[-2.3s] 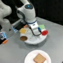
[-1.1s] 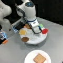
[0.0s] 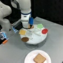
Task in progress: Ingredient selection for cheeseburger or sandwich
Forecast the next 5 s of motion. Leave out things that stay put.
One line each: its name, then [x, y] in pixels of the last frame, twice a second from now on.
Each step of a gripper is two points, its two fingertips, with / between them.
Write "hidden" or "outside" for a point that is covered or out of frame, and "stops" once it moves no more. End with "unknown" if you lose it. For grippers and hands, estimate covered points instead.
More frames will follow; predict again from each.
gripper: [27, 28]/[28, 23] [22, 32]/[25, 25] [19, 35]/[23, 28] [20, 38]/[24, 30] [16, 43]/[21, 34] [17, 44]/[21, 36] [18, 44]/[22, 36] [20, 44]/[23, 36] [21, 44]/[24, 36] [22, 44]/[25, 36] [23, 43]/[25, 36]

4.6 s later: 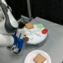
brown burger patty: [25, 39] [25, 39] [25, 39] [25, 39] [25, 39] [25, 41] [25, 43] [26, 46] [32, 52] [38, 58] [39, 61]
gripper: [22, 43]/[25, 36] [23, 43]/[25, 36] [23, 43]/[26, 36] [25, 40]/[26, 38] [25, 39]/[25, 38] [23, 38]/[23, 37] [22, 38]/[22, 37] [25, 44]/[25, 44] [32, 52]/[32, 52] [38, 58]/[38, 57] [39, 61]/[40, 61]

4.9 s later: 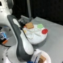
brown burger patty: [39, 61] [39, 62] [40, 62] [40, 62] [40, 62] [41, 62] [40, 61] [40, 61] [40, 61] [40, 60] [39, 60]
gripper: [39, 61]/[39, 60] [40, 62]/[40, 62] outside outside outside [41, 62]/[41, 62] [40, 61]/[41, 60] [41, 61]/[41, 61] [40, 61]/[41, 61] [39, 59]/[39, 59] [39, 60]/[39, 59]

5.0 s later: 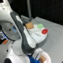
brown burger patty: [39, 60] [42, 59] [44, 58] stops
gripper: [39, 60]/[39, 59] [40, 60]/[40, 59] [38, 62]/[41, 57] outside/[41, 55] [34, 59]/[40, 50] [32, 51]/[39, 44] [28, 41]/[35, 35] [27, 39]/[34, 34] [28, 39]/[34, 34] [29, 38]/[35, 32] [29, 36]/[35, 31]

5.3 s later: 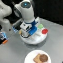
gripper: [30, 35]/[36, 30] [30, 34]/[35, 29] [29, 34]/[34, 29] [29, 34]/[34, 29] [30, 33]/[35, 29] [31, 34]/[37, 30] [31, 35]/[36, 31] [30, 33]/[35, 29] [30, 34]/[35, 29] [30, 34]/[35, 30] [31, 35]/[36, 30]

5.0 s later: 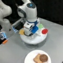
yellow cheese slice: [23, 32] [23, 32] [23, 33] [23, 34] [23, 36] [23, 37] [24, 38] [25, 39] [25, 39] stops
bread slice: hidden hidden hidden hidden [25, 28] [24, 29] [24, 30] [23, 30] [23, 31] stops
green lettuce leaf: [40, 26] [40, 26] [40, 26] [38, 25] [36, 25] hidden hidden hidden hidden [29, 26] [30, 26]
red tomato slice: [45, 31] [45, 31] [45, 31] [44, 30] [43, 28] [42, 28] [41, 27] [40, 26] [39, 26] stops
gripper: [31, 35]/[36, 30] [31, 35]/[36, 31] [31, 36]/[35, 31] [32, 36]/[34, 31] [33, 36]/[34, 31] [34, 36]/[33, 31] [35, 36]/[33, 31] [35, 36]/[33, 31] [36, 36]/[32, 31] stops

